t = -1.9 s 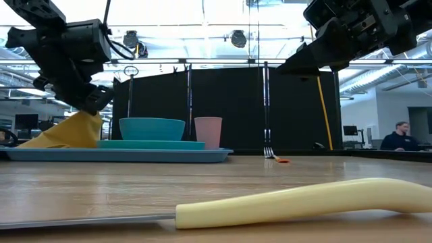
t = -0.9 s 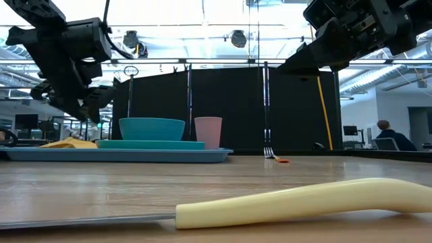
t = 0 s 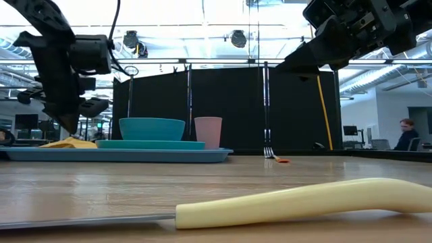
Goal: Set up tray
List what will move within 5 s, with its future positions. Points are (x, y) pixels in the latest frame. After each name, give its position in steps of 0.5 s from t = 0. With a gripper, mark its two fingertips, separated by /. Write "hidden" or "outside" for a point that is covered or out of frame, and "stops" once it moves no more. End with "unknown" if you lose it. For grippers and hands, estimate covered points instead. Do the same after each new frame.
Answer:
robot's left gripper: (73, 132)/(74, 132) (79, 143)/(80, 143) (84, 157)/(84, 157) (97, 156)/(97, 156) (93, 155)/(93, 155) (94, 143)/(95, 143) (80, 144)/(81, 144) (76, 152)/(76, 152) (79, 150)/(80, 150) (74, 143)/(75, 144) (71, 147)/(71, 147)

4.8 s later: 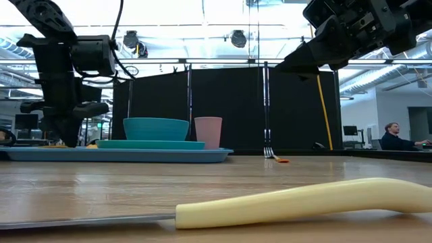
robot's left gripper: (71, 147)/(71, 147) (66, 160)/(66, 160) (74, 158)/(74, 158) (75, 154)/(77, 154) (78, 150)/(80, 150) (87, 135)/(89, 134) (112, 82)/(113, 81) (115, 67)/(116, 65) (116, 81)/(117, 78) (128, 74)/(128, 74) (63, 99)/(63, 98)
robot's right gripper: (280, 64)/(273, 72) (280, 64)/(273, 72) (279, 65)/(272, 73) (279, 67)/(272, 74) (279, 67)/(272, 74) (279, 67)/(272, 74) (277, 67)/(271, 73) (276, 62)/(269, 69) (286, 90)/(280, 94) (285, 98)/(279, 99) (279, 101)/(275, 101)

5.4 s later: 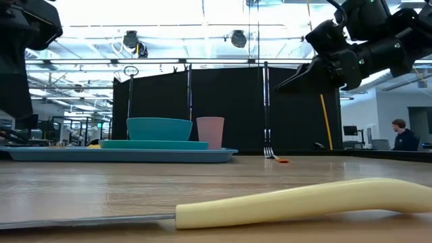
robot's left gripper: (23, 117)/(25, 116) (86, 99)/(86, 99) (151, 88)/(152, 87) (173, 75)/(174, 74) (158, 40)/(159, 39) outside outside outside outside stops
robot's right gripper: (275, 93)/(272, 93) (274, 95)/(272, 95) (274, 94)/(272, 95) (276, 106)/(276, 107) (274, 110)/(278, 114) (266, 120)/(272, 125) (272, 135)/(280, 139) (271, 137)/(282, 142) (272, 152)/(283, 156) (269, 151)/(280, 155) (269, 163)/(279, 166)

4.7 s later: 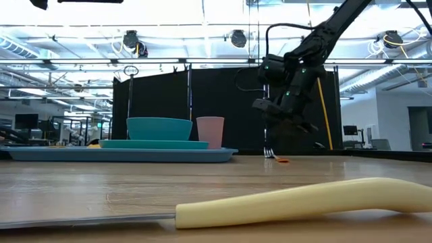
orange-handled fork: (276, 157) (277, 157) (278, 157) (279, 157) (274, 151) (258, 121) (238, 76) (235, 28) (237, 4) (235, 2) (233, 2)
robot's left gripper: (123, 0)/outside (123, 1)/outside (122, 2)/(123, 2) (122, 3)/(123, 2) (122, 4)/(123, 3) (122, 9)/(123, 8) (136, 35)/(136, 35) (157, 21)/(158, 21) (184, 32)/(195, 36) (212, 28)/(223, 34) (225, 16)/(236, 21)
robot's right gripper: (267, 151)/(277, 155) (267, 162)/(277, 165) (272, 163)/(275, 163) (272, 163)/(273, 163) (267, 157)/(267, 158) (249, 123)/(249, 123) (228, 67)/(228, 68) (227, 10)/(227, 10) outside outside outside

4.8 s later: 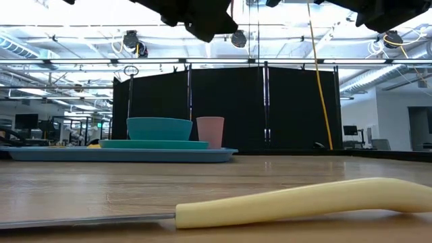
orange-handled fork: (234, 2) (232, 1) hidden hidden (213, 1) (181, 2) (150, 11) (125, 36) (107, 62) (92, 77) (85, 90)
robot's left gripper: (223, 20)/(234, 26) (225, 17)/(237, 21) (227, 13)/(239, 17) (230, 14)/(231, 14) (213, 8)/(213, 8) (187, 11)/(187, 11) (155, 31)/(155, 31) (126, 50)/(126, 49) (108, 76)/(108, 76) (86, 97)/(86, 96) (83, 95)/(84, 95)
robot's right gripper: outside outside outside outside outside outside outside (228, 17)/(228, 17) (228, 25)/(228, 25) (229, 33)/(229, 33) (228, 34)/(228, 34)

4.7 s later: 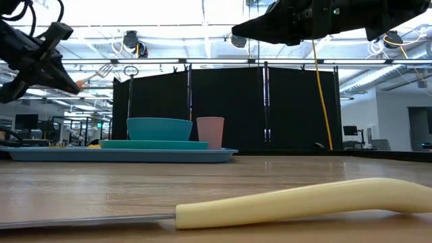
orange-handled fork: (85, 81) (85, 97) (79, 114) (70, 130) (67, 138) (68, 140) (71, 143) (79, 144) (79, 144) (77, 144) (75, 144)
robot's left gripper: (80, 93)/(80, 92) (78, 112)/(79, 111) (71, 134)/(72, 134) (61, 144)/(62, 144) (53, 148)/(54, 148) (51, 148)/(52, 148) (51, 148)/(53, 148) (64, 146)/(66, 145) (61, 146)/(62, 146) (61, 146)/(61, 146) (53, 147)/(53, 147)

